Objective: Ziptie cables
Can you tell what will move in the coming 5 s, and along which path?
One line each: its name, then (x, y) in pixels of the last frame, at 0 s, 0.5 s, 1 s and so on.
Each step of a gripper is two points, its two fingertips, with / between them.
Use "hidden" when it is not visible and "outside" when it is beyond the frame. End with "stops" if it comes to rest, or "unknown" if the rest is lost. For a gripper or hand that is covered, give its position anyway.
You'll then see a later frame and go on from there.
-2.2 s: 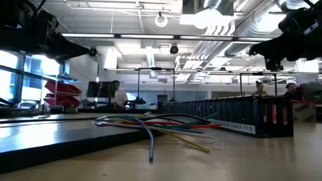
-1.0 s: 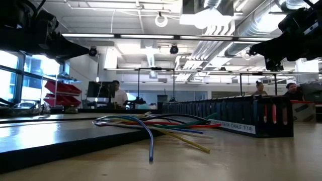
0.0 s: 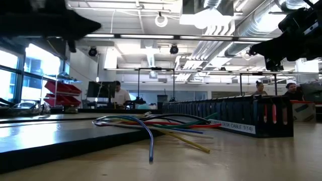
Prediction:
black slotted cable duct: (229, 114) (231, 114) (232, 114) (232, 114) (218, 110) (188, 109) (159, 108) (148, 109) stops
robot's left gripper: (105, 27)/(105, 27) (178, 66)/(176, 64) (185, 100)/(181, 101) (189, 105)/(184, 107) (182, 108)/(182, 108) (157, 92)/(157, 92) (145, 105)/(145, 105) (144, 75)/(145, 74) (132, 75)/(133, 72) (133, 61)/(135, 55) (102, 73)/(105, 64)

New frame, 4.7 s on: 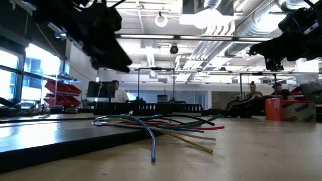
flat black duct cover: (75, 138) (75, 138) (75, 138) (76, 140) (82, 136) (91, 130) stops
multicolored wire bundle: (155, 126) (155, 126) (155, 126) (158, 126) (162, 127) (167, 127) stops
robot's left gripper: (129, 71)/(130, 63) (91, 82)/(98, 72) (4, 135)/outside outside (32, 162)/(45, 165) (65, 100)/(78, 101) (75, 109)/(90, 113) (63, 117)/(81, 121) (48, 144)/(72, 145) (51, 156)/(69, 161) (54, 153)/(74, 160)

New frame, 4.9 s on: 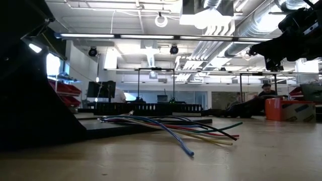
flat black duct cover: (93, 130) (92, 130) (92, 133) (98, 140) (108, 142) (108, 142) (109, 141) (110, 140) (124, 139) (143, 100) (158, 34)
multicolored wire bundle: (169, 127) (170, 127) (173, 125) (187, 118) (195, 125) (195, 125) (195, 125) (195, 125) (194, 125) (193, 126) (191, 127)
robot's left gripper: (54, 152)/(72, 158) (54, 159)/(75, 169) (52, 150)/(72, 154) (77, 62)/(90, 54) (136, 81)/(160, 71) (134, 137)/(173, 147) (115, 169)/outside (120, 164)/(146, 175) (121, 139)/(148, 144) (166, 124)/(204, 124) (209, 58)/(259, 31)

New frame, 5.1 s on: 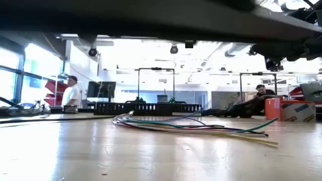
flat black duct cover: (161, 21) (175, 66) (193, 96) (215, 101) (234, 106) (254, 120) stops
multicolored wire bundle: (191, 127) (192, 127) (192, 127) (192, 127) (192, 127) (192, 127) (192, 127) (192, 127) (192, 127) (192, 127) (175, 122)
robot's left gripper: (202, 35)/(244, 7) (179, 86)/(195, 90) (199, 94)/(215, 89) (213, 111)/(228, 102) (229, 114)/(246, 100) (206, 77)/(226, 71) (136, 66)/(158, 63) (115, 89)/(131, 88) (131, 106)/(145, 103) (128, 118)/(141, 117) (135, 91)/(136, 91)
robot's right gripper: (253, 49)/(253, 49) (253, 49)/(253, 49) (253, 49)/(253, 49) (252, 50)/(252, 50) (252, 50)/(252, 50) (252, 50)/(252, 50) (252, 49)/(252, 49) (250, 29)/(250, 29) (250, 25)/(250, 25) stops

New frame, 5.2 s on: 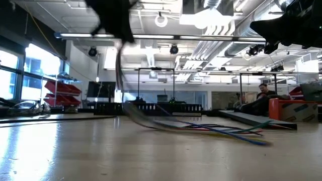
multicolored wire bundle: (164, 118) (53, 25) (130, 98) (148, 121) (152, 123) stops
black zip tie: (53, 120) (53, 120) (53, 120) (53, 120) (53, 120) (53, 120) (53, 120) (54, 120) (56, 120) (57, 120) (72, 84)
robot's left gripper: (135, 42)/(135, 42) outside (229, 12)/(229, 12) (246, 66)/(251, 63) (136, 80)/(143, 78) (45, 90)/(46, 87) (8, 94)/(11, 90) (15, 110)/(15, 112) (19, 124)/(17, 126) (15, 135)/(15, 136) (60, 86)/(60, 86)
robot's right gripper: (250, 26)/(250, 26) (250, 30)/(250, 30) (250, 30)/(250, 30) (250, 30)/(250, 30) (240, 41)/(236, 46) (186, 38)/(184, 40) (160, 48)/(158, 50) (156, 17)/(155, 22) outside/(153, 3) outside/(153, 4) outside/(154, 4)

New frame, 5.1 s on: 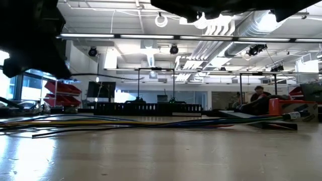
multicolored wire bundle: (153, 123) (153, 123) (153, 123) (153, 123) (153, 123) (153, 123) (154, 123) (158, 123) (159, 120) (158, 115) (156, 125)
black zip tie: (75, 75) (85, 72) (95, 68) (112, 65) (156, 64) (199, 64) (236, 63) (244, 65) (241, 64) (222, 64) (206, 75)
robot's left gripper: (70, 75)/(70, 75) (94, 59)/(94, 59) (97, 58)/(97, 58) (99, 52)/(100, 47) (111, 52)/(112, 45) (142, 83)/(142, 79) (175, 115)/(179, 115) (163, 140)/(164, 143) (168, 129)/(168, 129) (174, 106)/(174, 106) (176, 99)/(176, 97)
robot's right gripper: outside/(151, 1) (95, 66)/(98, 45) (98, 75)/(98, 69) (103, 57)/(103, 57) outside outside outside outside outside outside (187, 58)/(187, 58)

